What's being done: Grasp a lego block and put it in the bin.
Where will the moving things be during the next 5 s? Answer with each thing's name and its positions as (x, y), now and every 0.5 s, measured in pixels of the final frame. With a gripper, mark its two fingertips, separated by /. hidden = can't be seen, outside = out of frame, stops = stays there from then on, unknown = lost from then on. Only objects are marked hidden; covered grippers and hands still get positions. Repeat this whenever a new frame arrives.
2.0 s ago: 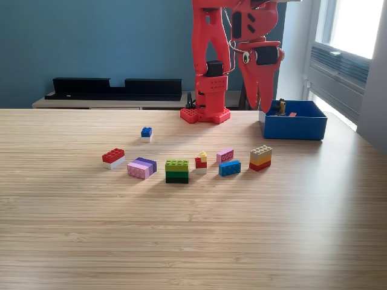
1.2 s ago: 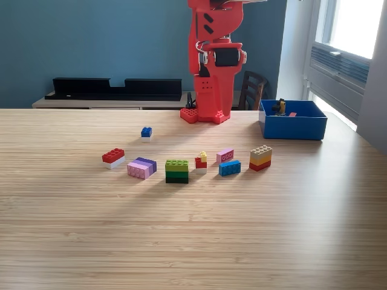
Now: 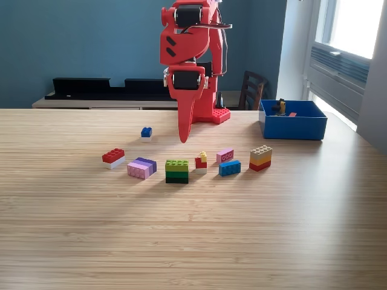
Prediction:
green lego stack: (177, 172) (177, 172) (177, 172) (177, 170) (172, 162) (207, 128) (245, 104) (278, 98) hidden hidden hidden
gripper: (186, 141)/(183, 144) (181, 155)/(174, 162) (181, 172)/(176, 179) (179, 173)/(177, 175) (176, 165)/(173, 167) (202, 137)/(201, 139) (252, 107)/(254, 108) (282, 97)/(287, 98) (292, 90)/(297, 91) (291, 91)/(309, 94) (270, 100)/(270, 100)

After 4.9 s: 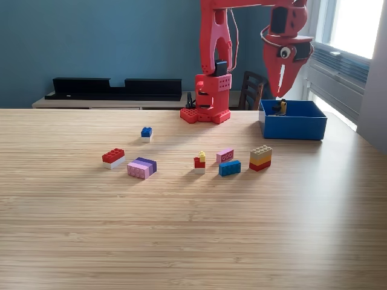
gripper: (277, 98)/(277, 98) (229, 105)/(229, 105) (200, 105)/(200, 105) (183, 107)/(183, 107) (136, 108)/(136, 108) (130, 118)/(130, 118) (128, 125)/(113, 127) (120, 143)/(103, 149) (119, 155)/(102, 163) (120, 157)/(109, 162) (119, 152)/(108, 157)

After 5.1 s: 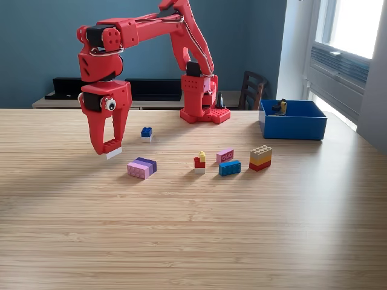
red and white lego block: (111, 149) (148, 137) (213, 113) (277, 90) (295, 84) (298, 97) (293, 117) stops
gripper: (116, 148)/(104, 153) (144, 138)/(134, 145) (223, 111)/(223, 116) (274, 91)/(282, 94) (289, 83)/(301, 85) (293, 93)/(305, 96) (295, 90)/(318, 95) (278, 99)/(278, 99) (230, 107)/(230, 107) (214, 110)/(214, 110) (212, 112)/(212, 112)

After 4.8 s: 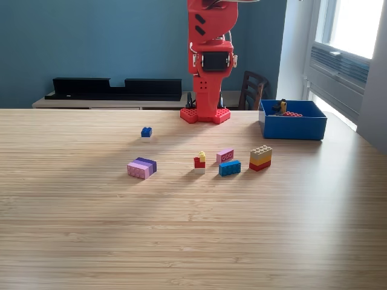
pink lego brick: (225, 156) (225, 156) (225, 156) (225, 156) (225, 156) (225, 156) (225, 156) (225, 156) (223, 156) (222, 150) (234, 127)
gripper: (214, 111)/(214, 111) (212, 115)/(212, 115) (220, 125)/(220, 125) (222, 137)/(224, 139) (219, 135)/(231, 143) (215, 143)/(229, 149) (212, 152)/(226, 157) (219, 156)/(231, 160) (218, 160)/(228, 164) (220, 160)/(222, 161) (231, 131)/(233, 132)

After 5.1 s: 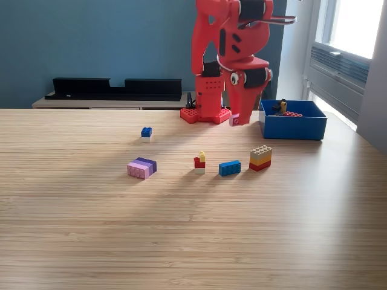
pink lego brick: (239, 119) (285, 86) (296, 80) (299, 104) (303, 117) stops
gripper: (238, 124)/(240, 125) (284, 91)/(287, 91) (296, 83)/(299, 84) (293, 86)/(308, 87) (289, 92)/(289, 92) (266, 106)/(266, 106) (257, 114)/(257, 114) (254, 121)/(254, 121) (255, 124)/(255, 124) (252, 136)/(262, 139) (252, 139)/(268, 143)

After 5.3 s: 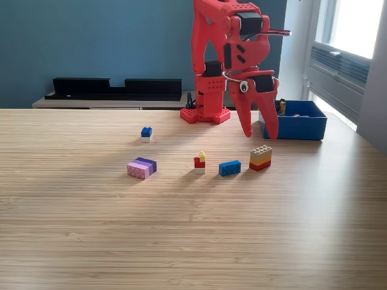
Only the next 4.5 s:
tan, yellow and red lego stack: (261, 158) (261, 158) (259, 158) (257, 156) (262, 143) (281, 115) (300, 101) (304, 106) (299, 115) (292, 115)
gripper: (252, 140)/(268, 144) (251, 160)/(265, 168) (252, 167)/(260, 173) (256, 165)/(259, 168) (255, 156)/(256, 158) (281, 122)/(284, 123) (301, 103)/(306, 104) (303, 104)/(308, 104) (300, 102)/(321, 105) (293, 110)/(293, 110)

